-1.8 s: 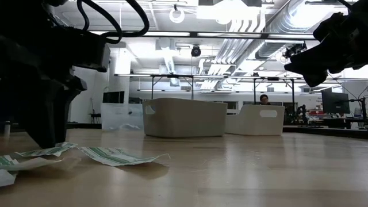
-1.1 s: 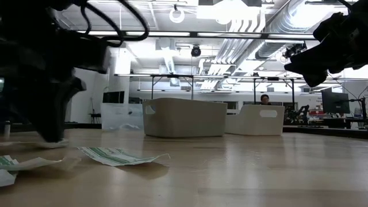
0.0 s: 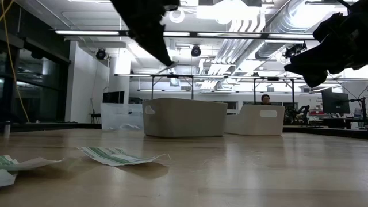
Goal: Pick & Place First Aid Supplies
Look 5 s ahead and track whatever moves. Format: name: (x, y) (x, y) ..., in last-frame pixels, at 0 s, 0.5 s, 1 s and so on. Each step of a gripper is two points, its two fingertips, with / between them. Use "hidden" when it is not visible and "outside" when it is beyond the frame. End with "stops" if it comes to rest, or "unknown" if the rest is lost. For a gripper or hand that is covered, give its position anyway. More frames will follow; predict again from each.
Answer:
small green-and-white bandage packet: (167, 68) (176, 75) (174, 94) hidden hidden hidden hidden hidden hidden hidden hidden
robot's left gripper: (169, 54)/(169, 54) (173, 63)/(173, 63) (171, 87)/(171, 87) (169, 89)/(170, 89) (164, 81)/(163, 82) (145, 69)/(139, 70) (105, 52)/(91, 55) (84, 98)/(60, 106) (90, 104)/(69, 113) (105, 133)/(83, 140) (82, 167)/(64, 167)

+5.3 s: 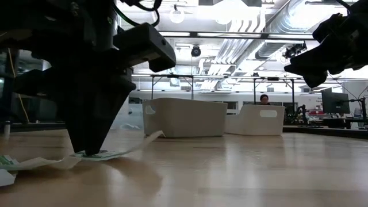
green-and-white bandage packet: (116, 151) (129, 150) (140, 144) (149, 119) (177, 89) (192, 77) (189, 89) hidden hidden hidden hidden
robot's left gripper: (77, 166)/(68, 166) (70, 165)/(70, 165) (113, 111)/(113, 111) (123, 83)/(123, 83) (172, 51)/(172, 51) (187, 63)/(187, 63) (179, 77)/(179, 77) (181, 88)/(181, 88) (187, 90)/(186, 90) (184, 88)/(176, 90) (136, 55)/(127, 53)

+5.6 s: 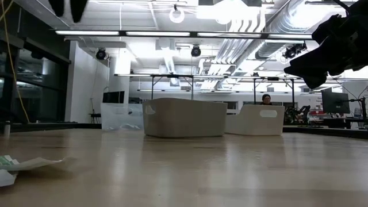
green-and-white bandage packet: (21, 163) (21, 163) (21, 163) (21, 163) (21, 163) (21, 163) (14, 157) (5, 153) (23, 145) (71, 128) (147, 77)
robot's left gripper: (82, 9)/(69, 4) outside outside (5, 107)/outside (16, 112)/(19, 99) outside outside outside (38, 125)/(38, 125) (85, 76)/(85, 76) (141, 34)/(141, 34)

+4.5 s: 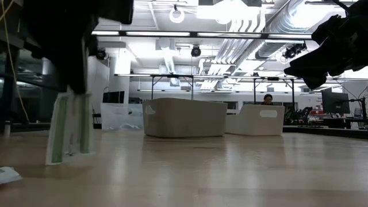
green-and-white bandage packet: (71, 128) (147, 77) (181, 69) (184, 75) hidden hidden hidden hidden hidden hidden hidden
robot's left gripper: (85, 76)/(85, 76) (141, 34)/(141, 34) (179, 33)/(179, 33) (184, 48)/(184, 48) (185, 62)/(185, 62) (178, 81)/(178, 81) (174, 84)/(175, 83) (158, 69)/(160, 67) (153, 47)/(152, 44) (105, 53)/(97, 41) outside

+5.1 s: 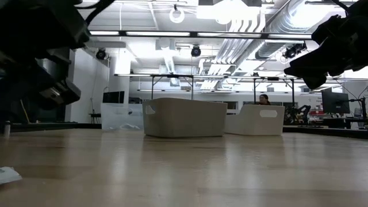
green-and-white bandage packet: (4, 174) (4, 174) (4, 174) (4, 174) (4, 174) (4, 173) (6, 175) (7, 174) (21, 89) (82, 63) (187, 62)
white packet with dark print: (5, 178) (5, 178) (5, 178) (5, 178) (5, 178) (8, 176) (14, 176) stops
robot's left gripper: outside outside outside outside outside outside outside outside outside (60, 38)/(60, 38) (179, 47)/(179, 47)

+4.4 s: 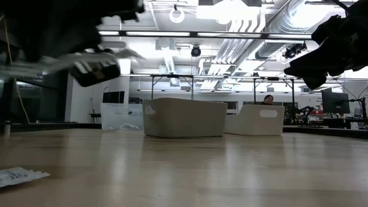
green-and-white bandage packet: (64, 63) (187, 60) (186, 73) (177, 90) (172, 94) hidden hidden hidden hidden hidden hidden
robot's left gripper: (34, 34)/(34, 34) (172, 43)/(172, 43) (183, 55)/(183, 55) (169, 80)/(169, 80) (162, 86)/(162, 86) (158, 89)/(160, 86) (136, 69)/(131, 65) (100, 51)/(81, 47) (33, 70)/outside outside outside

